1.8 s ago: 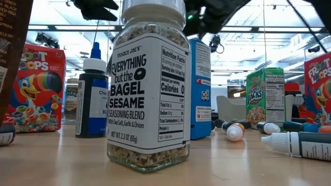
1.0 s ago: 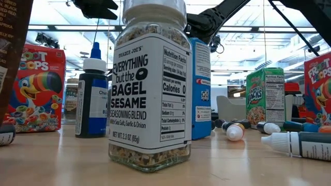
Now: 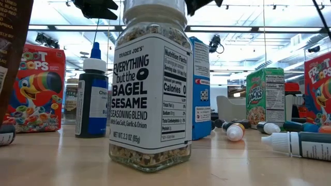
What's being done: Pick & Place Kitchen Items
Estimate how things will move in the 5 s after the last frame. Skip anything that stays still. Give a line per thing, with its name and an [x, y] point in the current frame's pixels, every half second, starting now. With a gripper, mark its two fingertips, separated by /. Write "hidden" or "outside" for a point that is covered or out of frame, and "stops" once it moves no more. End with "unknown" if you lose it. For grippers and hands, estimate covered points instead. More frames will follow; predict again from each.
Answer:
robot's left gripper: [117, 17]/[118, 8] [117, 17]/[118, 8] [117, 17]/[118, 8] [117, 17]/[118, 8] [120, 11]/[121, 1] [119, 20]/[116, 5] [121, 19]/[115, 1] [115, 34]/[112, 14] [117, 14]/outside [117, 16]/outside [117, 17]/outside
robot's right gripper: [135, 25]/[139, 33] [141, 32]/[144, 40] [144, 36]/[146, 43] [144, 28]/[147, 37] [153, 6]/[153, 21] [178, 13]/[178, 24] outside/[183, 0] outside/[176, 6] outside outside outside

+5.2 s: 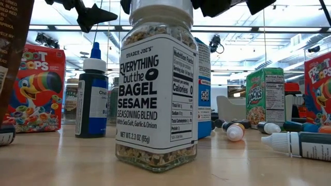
everything bagel seasoning jar: [158, 82] [159, 82] [149, 68] [143, 27] hidden hidden hidden hidden hidden hidden hidden
blue Rice Krispies box: [189, 89] [203, 112] [204, 117] stops
robot's left gripper: [117, 17]/outside [117, 16]/outside [117, 16]/outside [117, 16]/outside outside outside outside outside outside [107, 1]/outside outside
robot's right gripper: outside/[132, 8] outside/[132, 34] [155, 2]/[132, 36] outside [122, 7]/[125, 17] [91, 47]/[97, 55] [93, 71]/[101, 77] [93, 74]/[102, 79] [97, 46]/[105, 52] [117, 11]/[121, 23] [123, 16]/[126, 27]

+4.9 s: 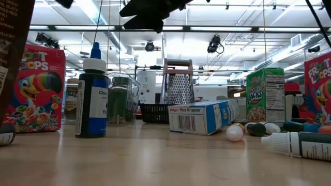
robot's left gripper: outside [70, 7]/outside [83, 24]/[65, 4] [62, 27]/outside outside outside outside outside outside outside outside
robot's right gripper: [122, 15]/[125, 27] [123, 16]/[126, 27] [126, 23]/[129, 34] [130, 34]/[133, 44] [127, 30]/[130, 41] stops

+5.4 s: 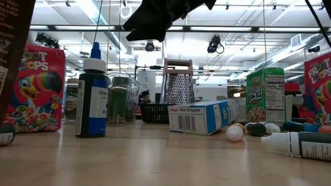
orange spice jar: hidden [66, 45] [54, 75] [66, 82] [71, 96] [72, 103] stops
clear plastic bin: [102, 100] [102, 100] [111, 100] stops
robot's left gripper: [14, 19]/[1, 7] [61, 35]/[56, 31] [45, 63]/[37, 62] [60, 69]/[56, 66] [66, 84]/[59, 84] [76, 80]/[65, 84] [92, 49]/[91, 47] [108, 31]/[107, 26] [115, 36]/[113, 31] stops
robot's right gripper: [125, 28]/[128, 39] [127, 29]/[130, 39] [141, 27]/[142, 36] [151, 14]/[152, 22] [156, 3]/[156, 14] [157, 5]/[157, 15] [175, 14]/[172, 23] [192, 40]/[192, 44] [182, 27]/[184, 33] [179, 24]/[181, 28] [173, 9]/[179, 13]

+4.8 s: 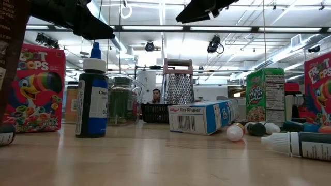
green Apple Jacks box: [265, 98] [265, 98] [265, 98] [265, 98] [265, 98] [266, 97] [262, 97] [243, 66] [241, 69] [235, 87] [221, 95]
light grey plastic bin: [255, 110] [255, 110] [255, 110] [255, 110] [255, 110] [255, 110] [255, 110] [255, 110] [255, 110] [251, 110] [234, 110]
robot's right gripper: [177, 20]/[181, 21] [176, 18]/[183, 23] [203, 26]/[212, 34] [243, 50]/[256, 57] [255, 71]/[270, 74] [248, 81]/[261, 81] [252, 81]/[258, 81] [235, 51]/[240, 53] [235, 54]/[241, 54] [234, 75]/[240, 75] [214, 78]/[223, 79]

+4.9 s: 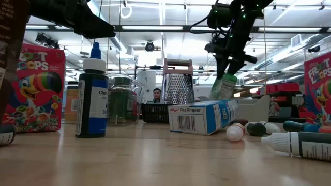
green Apple Jacks box: [222, 94] [220, 99] [219, 102] stops
robot's right gripper: [218, 79]/[226, 80] [203, 72]/[212, 76] [186, 47]/[189, 54] [200, 61]/[201, 70] [190, 50]/[186, 58] [176, 20]/[172, 34] [195, 46]/[188, 55] [208, 72]/[191, 72] [210, 78]/[192, 79] [212, 79]/[192, 81] [220, 93]/[202, 93]

